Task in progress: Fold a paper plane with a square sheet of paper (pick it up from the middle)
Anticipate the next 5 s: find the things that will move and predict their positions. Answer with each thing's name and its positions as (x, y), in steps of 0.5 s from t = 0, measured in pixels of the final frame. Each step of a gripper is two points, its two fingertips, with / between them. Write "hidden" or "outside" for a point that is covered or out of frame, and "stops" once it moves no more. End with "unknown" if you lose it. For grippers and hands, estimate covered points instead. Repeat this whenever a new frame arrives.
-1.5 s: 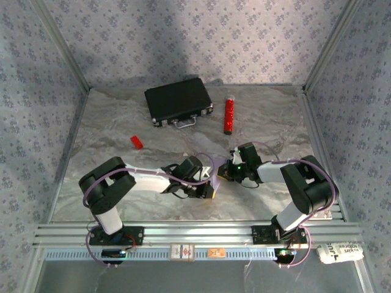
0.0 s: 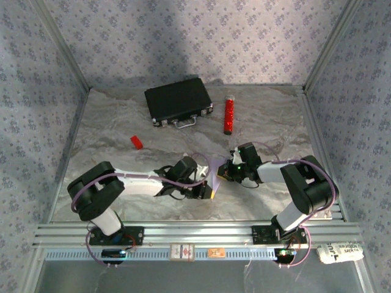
robot's left gripper: (213, 196)/(213, 196) (219, 185)/(220, 185) (215, 188)/(215, 188) (213, 190)/(213, 190) (213, 190)/(213, 190) (213, 190)/(213, 190) (211, 190)/(211, 190) (222, 178)/(222, 178) (219, 182)/(219, 182) stops
robot's right gripper: (217, 174)/(217, 175) (217, 174)/(217, 175) (217, 174)/(218, 175) (220, 172)/(221, 172) (214, 173)/(215, 173) (220, 172)/(221, 173) (221, 171)/(222, 171) (221, 171)/(222, 171) (221, 171)/(222, 172) (229, 168)/(230, 169) (236, 164)/(237, 165)

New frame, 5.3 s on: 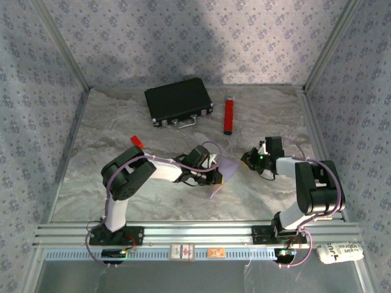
purple folded paper: (224, 174) (223, 173) (223, 174) (224, 174) (223, 176) (220, 178) (218, 179) (218, 179) (218, 179) (219, 180) (210, 179)
robot's left gripper: (222, 183)/(222, 183) (222, 183)/(222, 183) (222, 184)/(222, 184) (222, 185)/(222, 185) (222, 185)/(222, 185) (221, 186)/(221, 186) (213, 185)/(216, 184) (204, 183)/(208, 182) (208, 186)/(213, 185) (211, 189)/(215, 189) (216, 191)/(217, 190)
robot's right gripper: (241, 159)/(242, 161) (229, 164)/(230, 164) (233, 171)/(234, 171) (243, 164)/(244, 165) (227, 178)/(228, 179) (223, 181)/(224, 181) (231, 173)/(232, 174) (226, 179)/(228, 180) (225, 184)/(227, 185) stops

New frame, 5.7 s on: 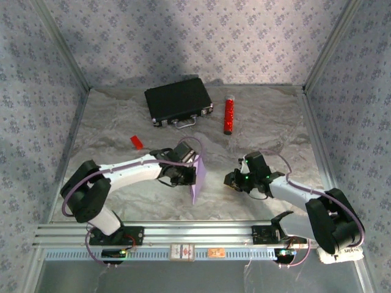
purple folded paper: (198, 178) (191, 183) stops
robot's left gripper: (192, 182)/(194, 182) (183, 187)/(186, 187) (184, 187)/(188, 187) (185, 187)/(187, 187) (186, 186)/(190, 186) (185, 179)/(193, 179) (185, 181)/(193, 181) (184, 183)/(191, 183) (184, 186)/(190, 186) (184, 189)/(189, 189) (185, 189)/(188, 189)
robot's right gripper: (224, 182)/(225, 183) (222, 182)/(224, 183) (221, 184)/(223, 185) (202, 179)/(208, 182) (197, 180)/(198, 181) stops

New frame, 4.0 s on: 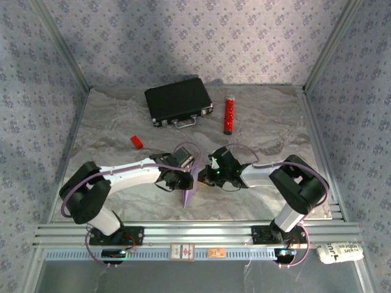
purple folded paper: (191, 183) (191, 182) (191, 181) (191, 180) (191, 179) (192, 179) (192, 177) (189, 176) (187, 174) stops
robot's left gripper: (184, 186)/(190, 186) (184, 189)/(189, 189) (186, 189)/(188, 189) (186, 185)/(188, 185) (185, 185)/(188, 185) (185, 185)/(190, 185) (185, 183)/(192, 182) (182, 181)/(192, 179) (174, 168)/(189, 165) (98, 162)/(120, 153) (111, 147)/(132, 144)
robot's right gripper: (197, 180)/(198, 180) (197, 180)/(198, 180) (197, 179)/(199, 180) (210, 174)/(216, 177) (215, 176)/(221, 179) (216, 176)/(222, 179) (221, 173)/(227, 176) (226, 171)/(233, 175) (244, 161)/(256, 166) (264, 147)/(281, 148) (260, 142)/(280, 143)

